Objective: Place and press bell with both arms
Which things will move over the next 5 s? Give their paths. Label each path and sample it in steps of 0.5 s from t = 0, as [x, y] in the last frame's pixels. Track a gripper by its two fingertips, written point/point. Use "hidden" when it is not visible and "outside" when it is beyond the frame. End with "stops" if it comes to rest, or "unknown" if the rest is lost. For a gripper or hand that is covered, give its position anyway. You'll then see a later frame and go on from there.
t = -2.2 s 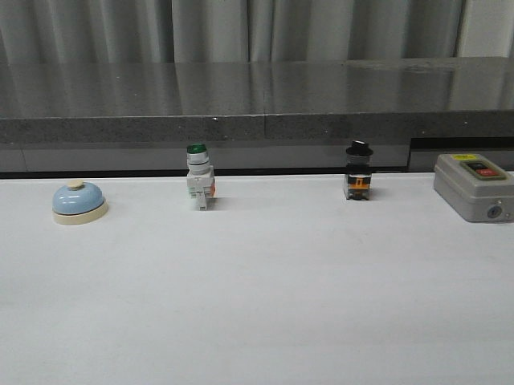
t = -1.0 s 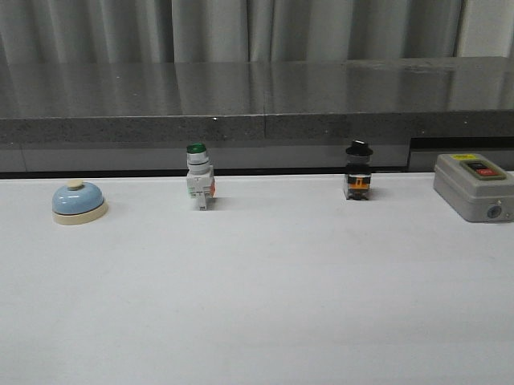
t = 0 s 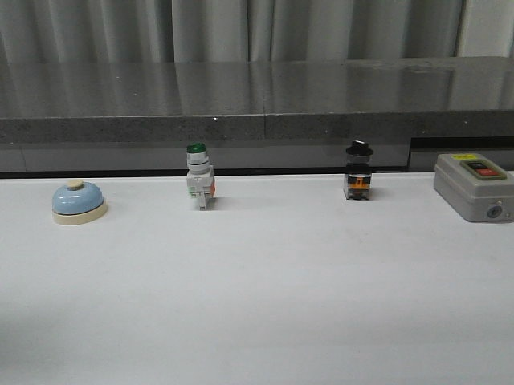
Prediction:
blue bell with cream base: [80, 203] [80, 203] [80, 203] [80, 203] [80, 203] [80, 203] [79, 192] [74, 165] [129, 118] [184, 166] [239, 214]
robot's left gripper: outside outside outside/[50, 125] [36, 170]/[89, 166] [53, 192]/[104, 189] [57, 211]/[106, 209] [69, 197]/[102, 195] [41, 165]/[77, 163] [133, 110]/[170, 110] [251, 176]/[290, 183] [259, 238]/[295, 249]

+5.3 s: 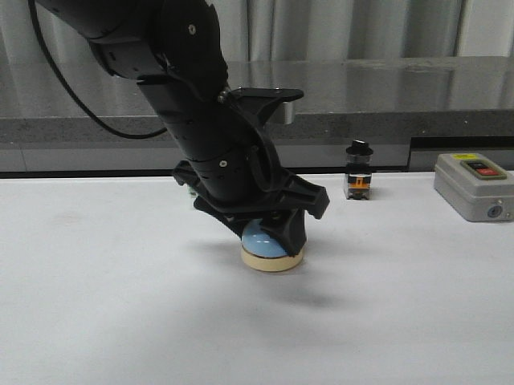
robot's left gripper: [259, 240]/[297, 251] [251, 239]/[303, 255] [203, 108]/[257, 107] [4, 90]/[54, 82] outside outside outside outside outside outside outside

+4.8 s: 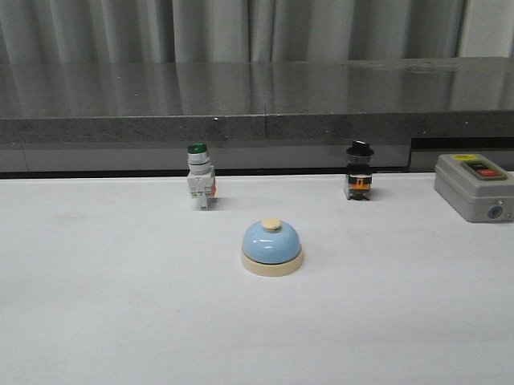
robot's right gripper: outside outside outside outside outside outside [439, 98]/[439, 98] [301, 163]/[301, 163] [270, 196]/[270, 196] [272, 215]/[272, 215] [270, 218]/[270, 218]

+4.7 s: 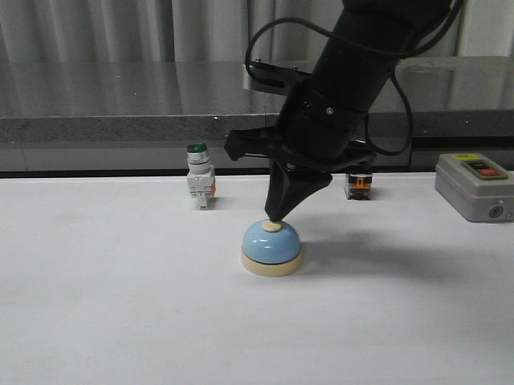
robot's right gripper: [272, 219]/[272, 219] [265, 198]/[265, 198] [326, 87]/[326, 87] outside outside outside outside outside outside outside outside

